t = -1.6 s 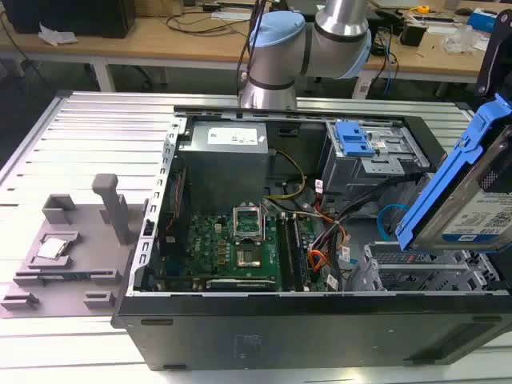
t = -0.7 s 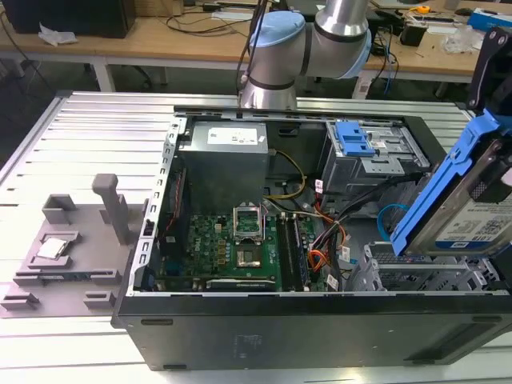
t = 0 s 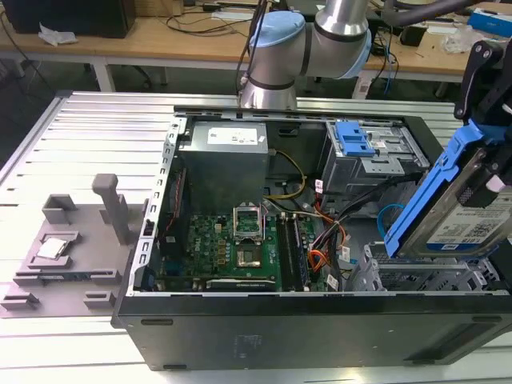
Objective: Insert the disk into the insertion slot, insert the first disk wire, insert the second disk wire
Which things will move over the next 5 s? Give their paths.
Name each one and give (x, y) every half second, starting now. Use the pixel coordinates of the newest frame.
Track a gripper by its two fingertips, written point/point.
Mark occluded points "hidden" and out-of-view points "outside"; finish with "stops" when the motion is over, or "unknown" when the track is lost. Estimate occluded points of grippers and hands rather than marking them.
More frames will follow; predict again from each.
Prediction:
hard disk in blue caddy: (479, 198) (470, 201) (463, 205) (459, 209) (456, 211) (452, 214) (447, 219) (442, 225) (437, 232) (432, 237) (431, 238)
gripper: (461, 174)/(477, 195) (448, 177)/(462, 197) (445, 182)/(460, 201) (442, 186)/(456, 206) (441, 189)/(454, 208) (437, 188)/(450, 206) (432, 195)/(444, 214) (427, 202)/(439, 220) (422, 208)/(433, 227) (418, 215)/(428, 233) (416, 218)/(426, 236)

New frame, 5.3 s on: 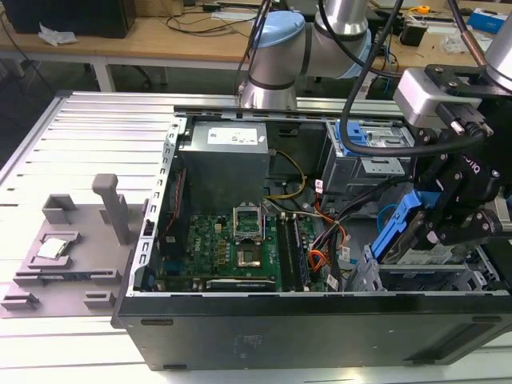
hard disk in blue caddy: (430, 239) (422, 250) (414, 262) (406, 273) stops
gripper: (416, 218)/(426, 236) (415, 216)/(429, 239) (421, 226)/(423, 230) (422, 228)/(422, 229) (422, 229)/(422, 229) (426, 229)/(426, 229) (440, 228)/(440, 228) (446, 223)/(446, 224) (444, 217)/(444, 218) (444, 217)/(444, 218) (435, 216)/(441, 225)

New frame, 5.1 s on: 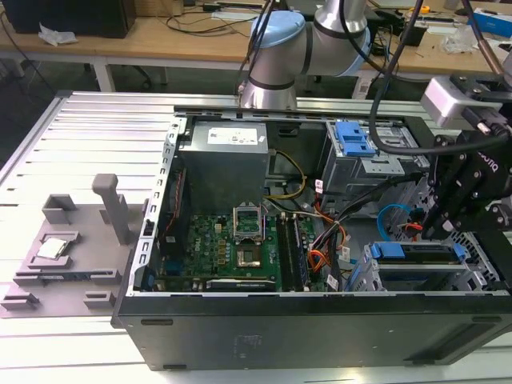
gripper: (434, 218)/(440, 227) (433, 221)/(438, 230) (435, 224)/(437, 228) (437, 225)/(439, 229) (439, 229)/(442, 233) (439, 230)/(441, 234) (439, 232)/(441, 236) (439, 233)/(441, 237) (438, 233)/(441, 238) (439, 229)/(445, 237) (448, 219)/(451, 222)

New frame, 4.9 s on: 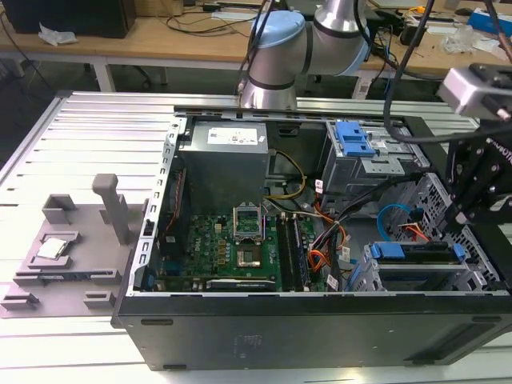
gripper: (447, 219)/(450, 225) (456, 212)/(456, 212) (457, 210)/(458, 210) (458, 210)/(458, 210) (458, 210)/(458, 210) (454, 204)/(462, 216) (450, 203)/(459, 216) (448, 203)/(457, 216) (446, 203)/(454, 216) (443, 203)/(452, 216) (440, 203)/(448, 216)

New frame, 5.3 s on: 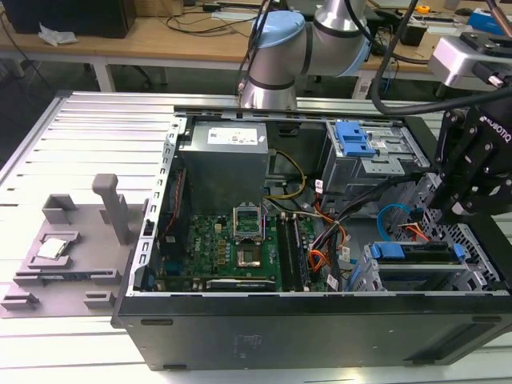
gripper: (439, 202)/(448, 215) (433, 192)/(441, 204) (425, 190)/(433, 202) (423, 196)/(431, 209) (419, 200)/(428, 213) (414, 204)/(423, 216) (416, 207)/(421, 213) stops

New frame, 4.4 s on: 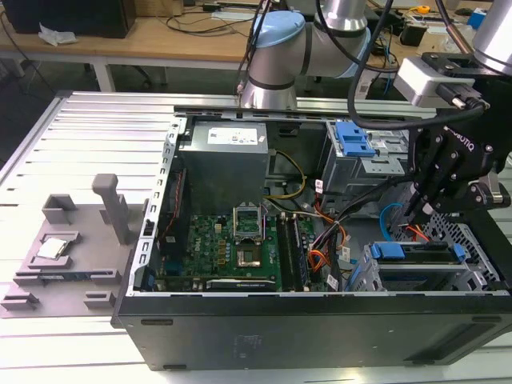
blue SATA data cable: (396, 217) (396, 217) (397, 218) (398, 220) (398, 222) (399, 224) stops
gripper: (418, 209)/(421, 213) (417, 209)/(420, 213) (417, 209)/(420, 213) (421, 210)/(424, 214) (420, 215)/(422, 218) (424, 227)/(427, 231) (426, 230)/(429, 234) stops

